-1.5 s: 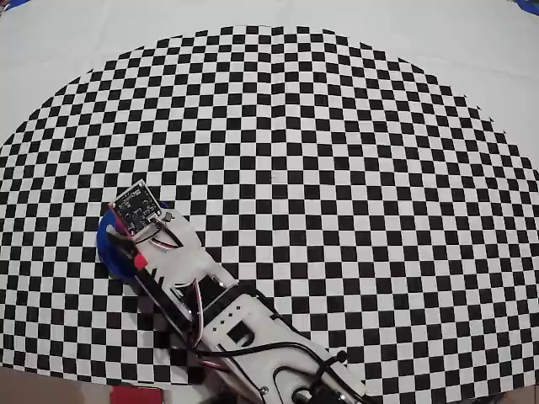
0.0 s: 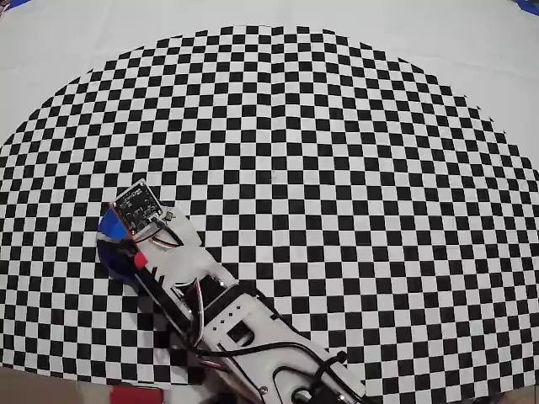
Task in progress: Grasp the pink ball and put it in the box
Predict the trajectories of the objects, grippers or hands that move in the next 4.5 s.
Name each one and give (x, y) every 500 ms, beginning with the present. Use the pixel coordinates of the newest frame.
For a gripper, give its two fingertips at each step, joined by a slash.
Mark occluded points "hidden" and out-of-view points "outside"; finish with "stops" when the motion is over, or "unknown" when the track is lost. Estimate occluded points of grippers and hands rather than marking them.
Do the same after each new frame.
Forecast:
gripper: (122, 185)/(97, 207) (119, 178)/(91, 200) (162, 126)/(130, 126) (240, 104)/(226, 89) (243, 143)/(243, 143) (247, 175)/(247, 175) (249, 180)/(249, 179) stops

